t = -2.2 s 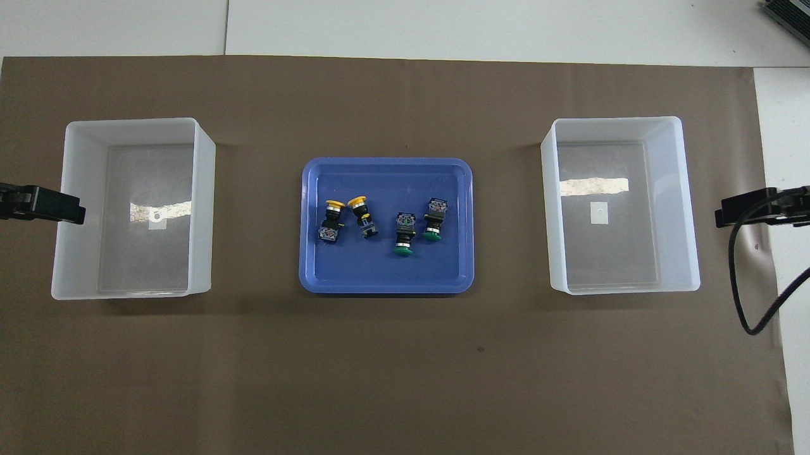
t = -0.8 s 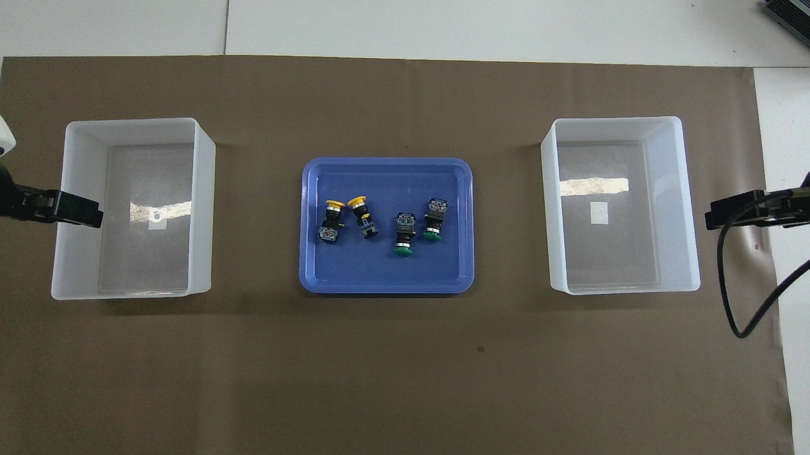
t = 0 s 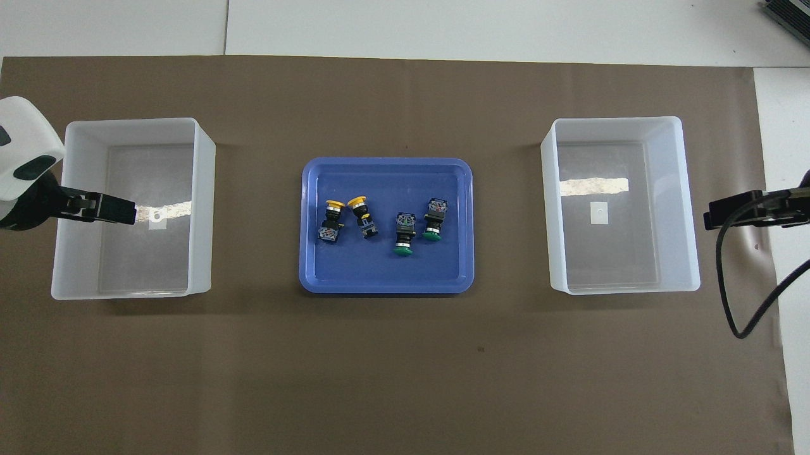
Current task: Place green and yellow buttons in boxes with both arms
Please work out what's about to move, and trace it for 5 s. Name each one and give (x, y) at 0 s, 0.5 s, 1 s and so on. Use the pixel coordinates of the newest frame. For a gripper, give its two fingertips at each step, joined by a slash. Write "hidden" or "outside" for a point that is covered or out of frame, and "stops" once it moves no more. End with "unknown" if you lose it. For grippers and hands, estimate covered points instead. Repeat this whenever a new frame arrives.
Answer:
yellow push button: (332, 221) (332, 221) (332, 221) (332, 221) (332, 221) hidden hidden hidden (230, 178) (140, 154) (123, 156)
robot's left gripper: (127, 215)/(60, 208) (166, 215)/(103, 209) (247, 225)/(190, 219) (325, 232)/(274, 226) (338, 223)/(295, 217) (350, 228)/(311, 222) (349, 228)/(319, 224) (331, 217)/(312, 215) (238, 180)/(216, 180) (136, 160)/(113, 160) (130, 162)/(108, 162)
robot's right gripper: (783, 218)/(711, 221) (782, 218)/(711, 221) (782, 219)/(710, 221) (781, 219)/(710, 221) (781, 219)/(710, 221) (781, 219)/(710, 221) (781, 220)/(710, 222) (781, 220)/(710, 222) (688, 199)/(620, 198) (551, 183)/(496, 175) (475, 184)/(428, 174)

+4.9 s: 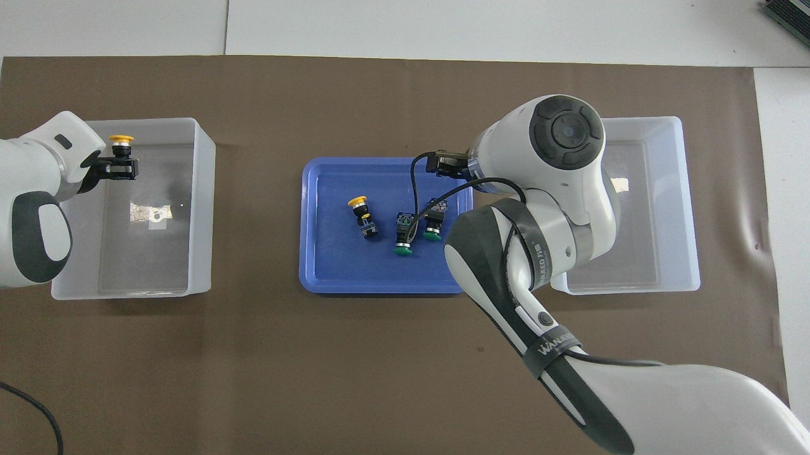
yellow push button: (121, 157) (128, 153) (140, 165) (140, 166) (140, 166) hidden (140, 166) (140, 166) (140, 166) (140, 166) hidden
yellow push button: (363, 216) (363, 216) (363, 216) (363, 216) (363, 216) (363, 216) (363, 216) (363, 216) hidden (299, 194) (184, 162)
green push button: (434, 219) hidden (434, 219) (434, 219) (435, 215) (469, 195) (570, 171) (640, 179) (630, 194) (616, 197) (616, 197)
robot's left gripper: (129, 164)/(107, 163) (136, 160)/(115, 160) (143, 154)/(108, 154) (156, 156)/(115, 153) (226, 172)/(186, 172) (311, 190)/(276, 197) (363, 207)/(330, 217) (378, 213)/(348, 225) (373, 222)/(359, 228) (303, 202)/(286, 206) (187, 163)/(169, 166)
robot's right gripper: (491, 179)/(442, 170) (446, 200)/(402, 191) (457, 203)/(414, 197) (456, 210)/(415, 205) (446, 211)/(425, 208) (465, 186)/(445, 182) (591, 154)/(568, 152) (656, 168)/(636, 169) (635, 185)/(617, 186) (626, 187)/(606, 188) (634, 172)/(588, 173)

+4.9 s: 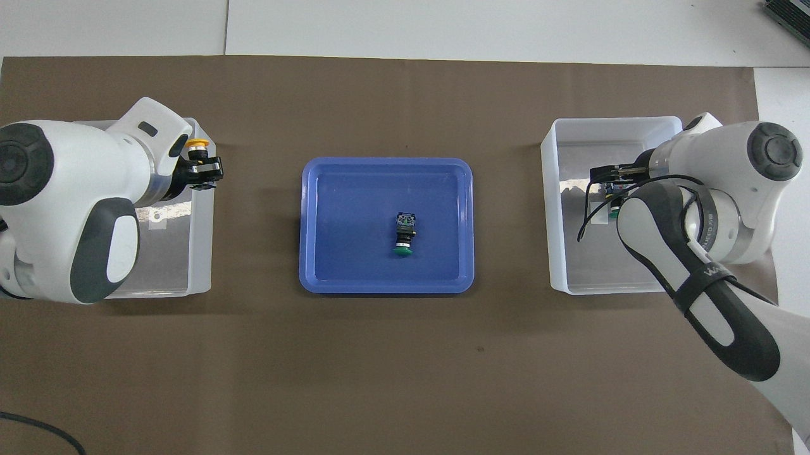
yellow push button: (199, 164) (141, 157) (148, 159) (156, 159) (165, 159) stops
green push button: (405, 234) (405, 234) (405, 234) hidden hidden hidden (508, 186) (586, 190) (607, 212) (607, 225) (597, 230)
robot's left gripper: (211, 172)/(193, 176) (152, 166)/(134, 168) (158, 166)/(142, 167) (166, 163)/(147, 164) (171, 160)/(123, 161) (152, 197)/(95, 195) (131, 199)/(64, 194) (108, 173)/(35, 167) (114, 187)/(43, 182) (96, 215)/(23, 211) (85, 212)/(11, 210)
robot's right gripper: (637, 175)/(594, 177) (583, 170)/(533, 168) (474, 204)/(425, 199) (431, 225)/(386, 221) (430, 227)/(387, 224) (414, 227)/(395, 226) (474, 193)/(453, 192) (611, 169)/(587, 170) (615, 207)/(595, 209) (616, 219)/(598, 221) (602, 224)/(584, 226)

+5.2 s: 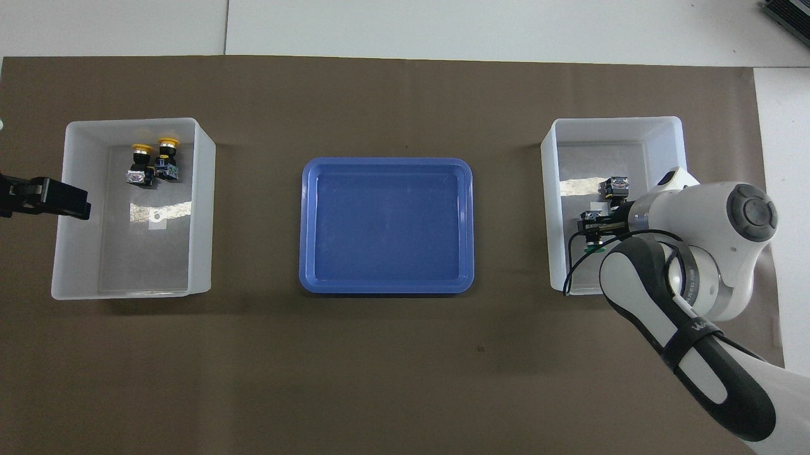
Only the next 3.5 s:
robot's right gripper: (600, 225)/(580, 227) (614, 223)/(579, 227) (635, 203)/(590, 205) (689, 193)/(634, 187) (765, 204)/(698, 190) (789, 218)/(717, 208) (787, 217)/(715, 211) (796, 218)/(724, 212)

